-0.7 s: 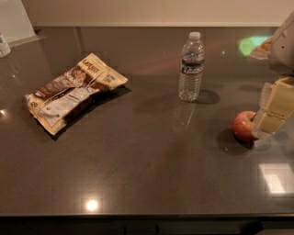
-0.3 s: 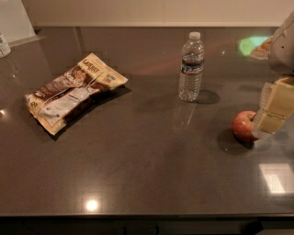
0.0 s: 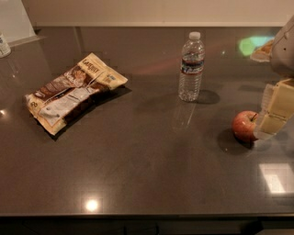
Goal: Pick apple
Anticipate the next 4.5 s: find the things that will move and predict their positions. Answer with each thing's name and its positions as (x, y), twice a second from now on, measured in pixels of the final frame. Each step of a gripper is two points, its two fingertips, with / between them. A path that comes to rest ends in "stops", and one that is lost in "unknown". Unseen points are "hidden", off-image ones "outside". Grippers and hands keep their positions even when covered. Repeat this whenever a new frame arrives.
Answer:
red apple: (248, 126) (248, 126) (248, 126) (248, 126) (248, 126) (249, 126) (249, 127) (247, 125) (245, 115) (239, 96)
robot gripper: (251, 58)/(256, 137) (252, 66)/(259, 141) (251, 74)/(259, 146) (250, 83)/(258, 150) (249, 92)/(257, 155) (249, 95)/(257, 157) (245, 106)/(251, 152) (240, 114)/(244, 142) (239, 104)/(241, 131) (234, 84)/(236, 112)

